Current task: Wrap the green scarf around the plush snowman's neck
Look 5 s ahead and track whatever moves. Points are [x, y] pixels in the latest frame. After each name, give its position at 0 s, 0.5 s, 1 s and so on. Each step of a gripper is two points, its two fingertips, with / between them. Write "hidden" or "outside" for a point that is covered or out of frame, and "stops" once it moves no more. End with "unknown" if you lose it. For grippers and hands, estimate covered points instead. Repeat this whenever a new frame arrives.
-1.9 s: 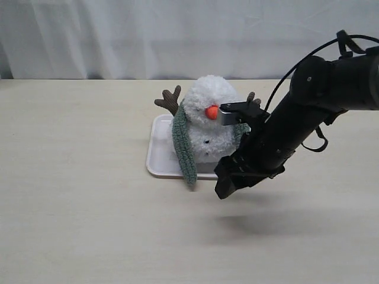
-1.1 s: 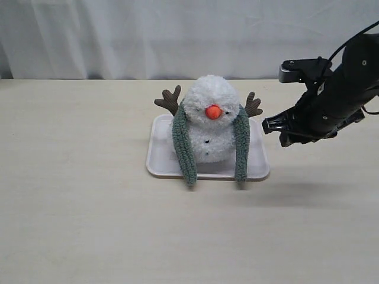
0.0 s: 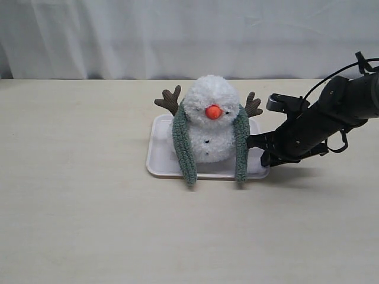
white plush snowman: [209, 120] [210, 125] [213, 132] [219, 138] stops
green scarf: [210, 141] [213, 147] [217, 155] [222, 162] stops
white tray: [207, 148] [211, 154] [214, 161] [217, 168] stops
robot's right gripper: [263, 162]/[270, 163] [264, 165]/[268, 166] [278, 174]/[282, 175] [275, 179]/[288, 180] [279, 154]/[303, 156] [300, 106]/[328, 108] [376, 63]/outside outside outside outside outside

